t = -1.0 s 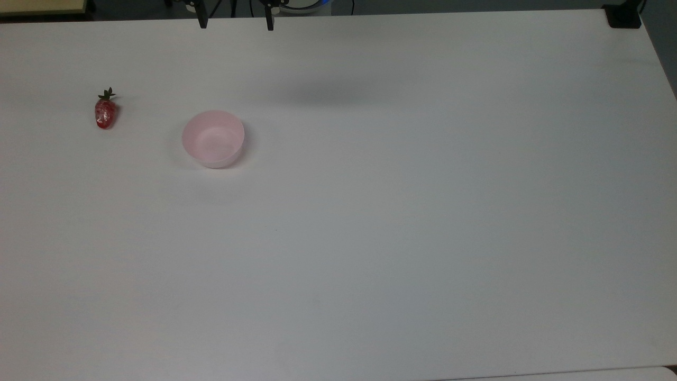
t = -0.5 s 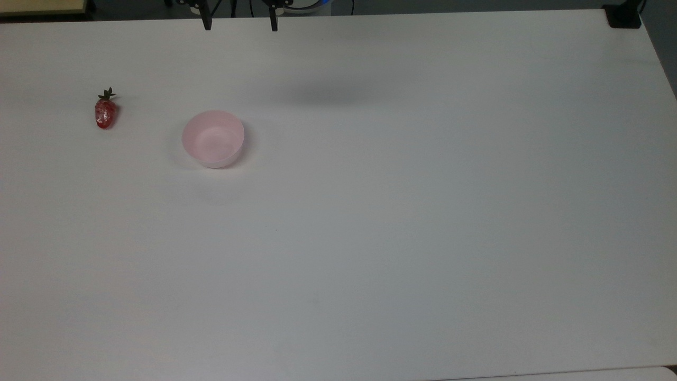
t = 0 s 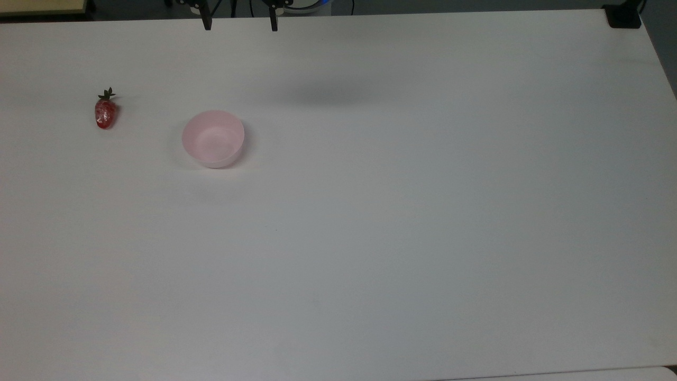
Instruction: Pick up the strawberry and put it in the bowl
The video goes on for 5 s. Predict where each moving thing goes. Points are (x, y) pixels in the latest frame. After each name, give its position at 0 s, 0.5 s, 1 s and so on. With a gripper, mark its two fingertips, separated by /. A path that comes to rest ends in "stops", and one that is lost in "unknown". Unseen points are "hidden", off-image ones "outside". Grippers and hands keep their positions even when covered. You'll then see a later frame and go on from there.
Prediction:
red strawberry: (106, 111) (106, 111) (106, 111) (106, 111) (106, 111) (106, 111) (106, 111) (106, 111) (109, 115) (148, 112) (196, 128)
gripper: (212, 27)/(271, 28) (212, 27)/(271, 28) (212, 27)/(271, 27) (128, 13)/(188, 11) (67, 34)/(120, 41) (76, 80)/(121, 88) (82, 96)/(124, 104) (89, 115)/(124, 123) (99, 122)/(117, 126) (133, 115)/(153, 117) (195, 135)/(215, 137)

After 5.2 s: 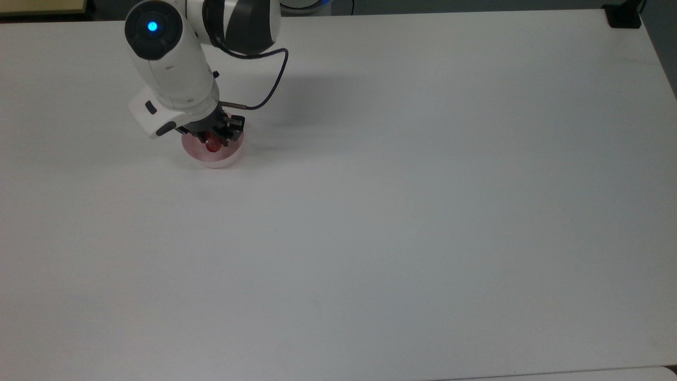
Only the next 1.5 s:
gripper: (204, 141)/(223, 143) (189, 139)/(232, 145) (185, 78)/(238, 85) (221, 16)/(277, 27)

